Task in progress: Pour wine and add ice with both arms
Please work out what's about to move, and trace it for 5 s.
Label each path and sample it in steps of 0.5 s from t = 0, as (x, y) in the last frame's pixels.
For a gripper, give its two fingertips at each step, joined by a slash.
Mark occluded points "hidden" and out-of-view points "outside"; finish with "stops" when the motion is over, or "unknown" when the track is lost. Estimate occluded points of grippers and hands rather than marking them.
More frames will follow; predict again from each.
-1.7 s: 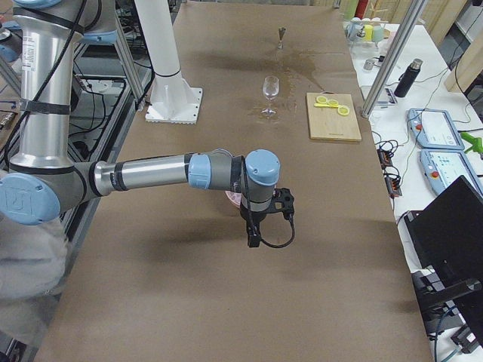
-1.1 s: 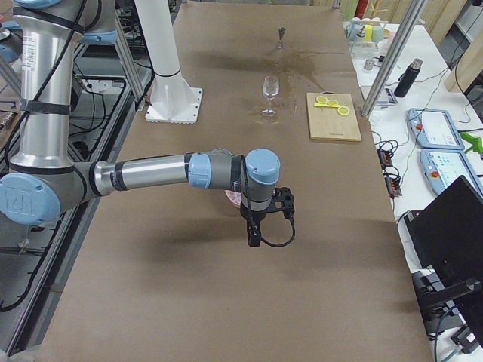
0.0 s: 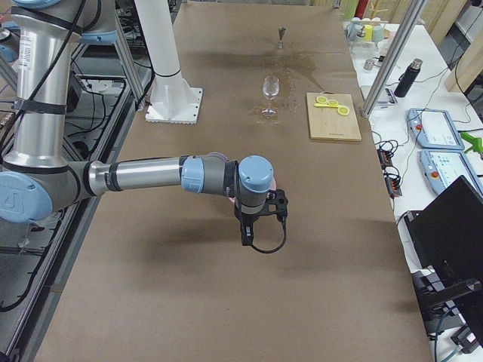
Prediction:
robot's left gripper: outside outside (268, 5)/(266, 8) (267, 12)/(267, 15) (268, 17)/(268, 20) (268, 22)/(269, 26) (270, 29)/(271, 35) (273, 33)/(274, 40) (276, 35)/(277, 43) (278, 38)/(279, 45) (281, 37)/(282, 43)
robot's right gripper: (243, 215)/(245, 241) (244, 200)/(247, 226) (244, 203)/(247, 229) (249, 201)/(254, 227) (249, 199)/(255, 224) stops

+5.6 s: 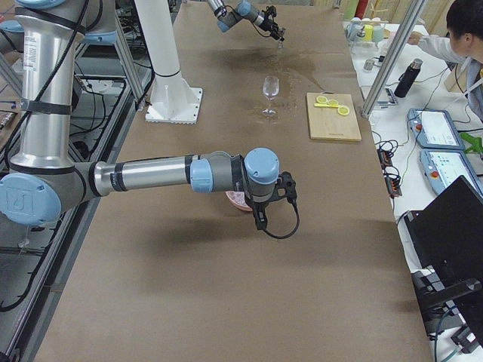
steel jigger: (281, 38) (281, 38) (281, 38) (281, 38) (281, 38) (281, 40) (286, 45) (291, 50) (295, 54) (294, 54) (289, 57)
robot's left gripper: (281, 37)/(282, 44) (281, 37)/(282, 45) (282, 39)/(282, 46) (282, 40)/(283, 46) (283, 43)/(283, 45) (282, 47)/(282, 49) (286, 55)/(286, 57) (294, 61)/(293, 62) (296, 61)/(295, 62) (297, 60)/(295, 62) (289, 66)/(288, 69)
robot's right gripper: (253, 199)/(260, 224) (263, 197)/(270, 222) stops

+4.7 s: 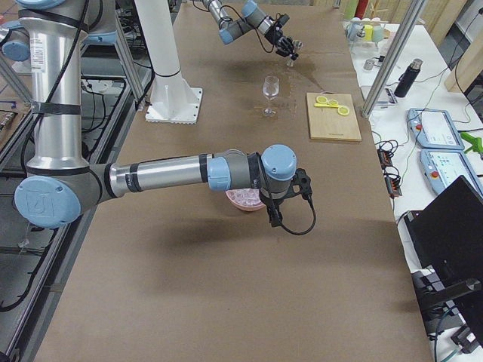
steel jigger: (294, 54) (286, 60) (284, 62) (283, 64) (281, 65) stops
robot's left gripper: (296, 61)/(294, 63) (288, 68)/(286, 70) (288, 68)/(285, 71) (286, 69)/(283, 72) stops

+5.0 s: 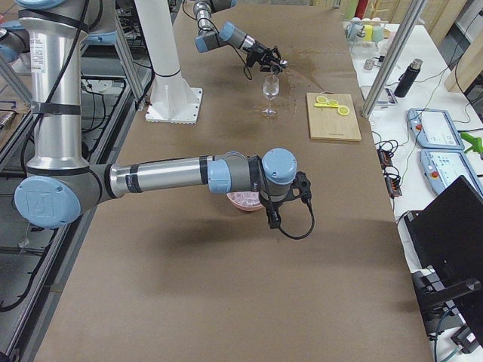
steel jigger: (278, 67) (279, 65) (280, 64) (280, 63) (284, 58) (290, 50) (296, 41) (301, 33) (305, 24) (307, 22) (306, 26)
robot's left gripper: (284, 71)/(282, 74) (284, 71)/(282, 74) (285, 69)/(282, 71) (284, 66)/(282, 69) (285, 64)/(282, 67) (290, 54)/(288, 58) (297, 47)/(296, 50) (301, 44)/(301, 46) (306, 30)/(306, 32) (310, 26)/(310, 28) (310, 32)/(311, 33)
robot's right gripper: (266, 198)/(272, 223) (267, 196)/(273, 222) (267, 196)/(273, 221) (266, 195)/(272, 220) (267, 195)/(273, 220) (268, 193)/(275, 218) (273, 190)/(280, 214) (278, 185)/(287, 209) stops

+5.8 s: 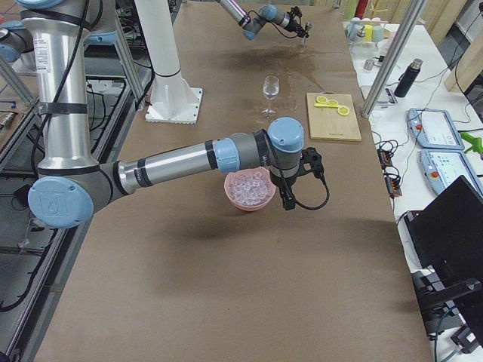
robot's left gripper: (306, 38)/(307, 40) (305, 39)/(306, 41) (302, 39)/(304, 45) (294, 37)/(296, 44) (289, 30)/(290, 36) (288, 18)/(288, 25) (283, 9)/(283, 15) (274, 3)/(274, 9) (270, 2)/(269, 8) stops
robot's right gripper: (278, 182)/(287, 206) (278, 182)/(287, 206) (278, 182)/(287, 206) (278, 182)/(287, 206) (278, 182)/(286, 206) (279, 181)/(286, 205) (279, 179)/(286, 203) (279, 178)/(285, 201) (278, 175)/(281, 198) (266, 168)/(270, 188) (254, 168)/(261, 186)

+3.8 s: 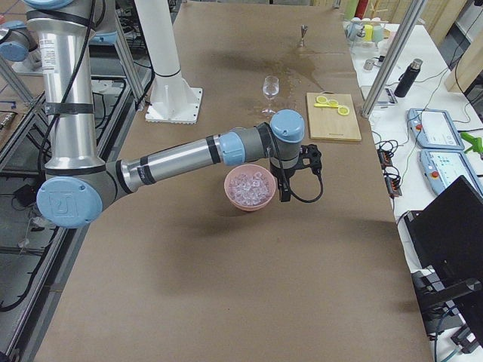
clear ice cube: (252, 188) (252, 188) (252, 188) (252, 188) (252, 188) (252, 188) (252, 188) (252, 188) (252, 188) (254, 181) (256, 176)
robot's right gripper: (279, 176)/(283, 199) (270, 171)/(273, 192) (257, 167)/(264, 185) (248, 171)/(256, 187) (244, 175)/(254, 190) (242, 179)/(252, 193) (243, 181)/(251, 193) (243, 181)/(251, 193) (244, 184)/(249, 191) (248, 181)/(252, 186) (256, 162)/(260, 167)

